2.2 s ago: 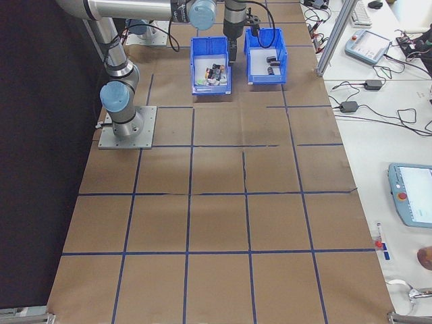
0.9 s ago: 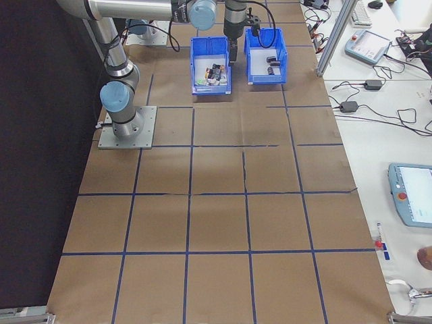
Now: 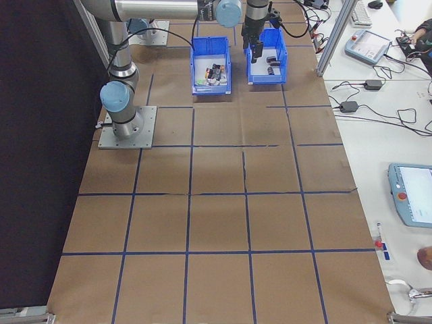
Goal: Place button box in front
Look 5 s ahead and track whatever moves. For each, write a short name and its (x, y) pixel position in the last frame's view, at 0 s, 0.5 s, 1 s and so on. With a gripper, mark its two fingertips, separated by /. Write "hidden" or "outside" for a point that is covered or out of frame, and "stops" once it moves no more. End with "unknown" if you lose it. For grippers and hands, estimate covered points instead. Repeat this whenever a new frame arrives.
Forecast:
blue bin with colorful buttons: (211, 65) (211, 65) (211, 65) (211, 65) (211, 65) (211, 65) (211, 65) (211, 65) (211, 65) (216, 61) (224, 54)
blue bin with black parts: (266, 56) (266, 56) (266, 56) (266, 56) (266, 56) (266, 56) (266, 56) (268, 55) (269, 55) (277, 64) (289, 80)
robot's left gripper: outside outside outside/(215, 4) (182, 13)/(197, 15) (176, 26)/(192, 28) (178, 38)/(194, 39) (181, 46)/(197, 46) (186, 54)/(202, 54) (191, 60)/(200, 60) (196, 62)/(196, 62) (204, 57)/(204, 57)
robot's right gripper: (246, 49)/(253, 63) (259, 41)/(275, 50) (257, 34)/(275, 39) (245, 32)/(262, 35) (241, 37)/(257, 38) (242, 45)/(258, 45) (243, 52)/(254, 51) (249, 50)/(252, 50) (253, 48)/(253, 48) (264, 51)/(264, 51) (275, 68)/(275, 68)

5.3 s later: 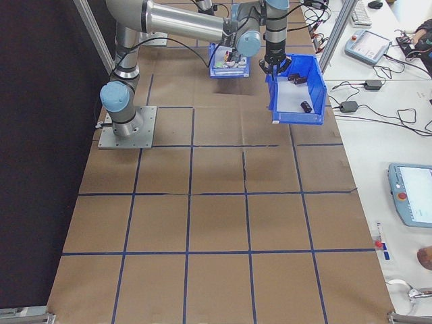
blue bin with colorful buttons: (229, 49) (244, 40) (259, 31) (272, 47) (282, 59) (281, 61) stops
blue bin with black parts: (296, 90) (280, 98) (263, 107) (256, 109) (249, 110) (242, 109) (236, 108) (229, 103) (221, 94) (213, 85) (209, 79)
robot's left gripper: (215, 46)/(215, 46) (229, 29)/(229, 29) (248, 31)/(248, 31) (257, 47)/(259, 47) (256, 56)/(272, 54) (250, 46)/(266, 45) (237, 7)/(251, 10) outside outside stops
robot's right gripper: (274, 80)/(274, 80) (258, 95)/(258, 95) (232, 100)/(232, 100) (227, 102)/(227, 102) (226, 102)/(226, 102) (226, 102)/(226, 102) (222, 101)/(222, 101) (205, 93)/(205, 93) (197, 82)/(197, 82) (191, 76)/(191, 76) (191, 72)/(191, 72)

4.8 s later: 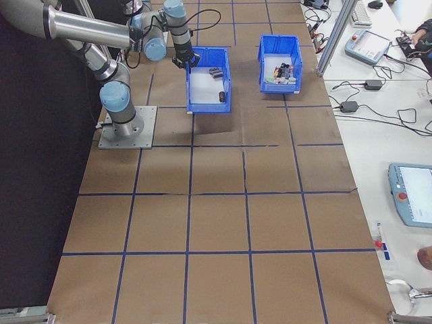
robot's right gripper: (190, 74)/(190, 74) (192, 71)/(192, 71) (193, 70)/(194, 70) (194, 67)/(194, 67) (185, 64)/(201, 62) (187, 62)/(203, 60) (195, 52)/(212, 51) (209, 52)/(226, 55) (228, 54)/(238, 65) (239, 54)/(241, 67) (239, 54)/(240, 68)

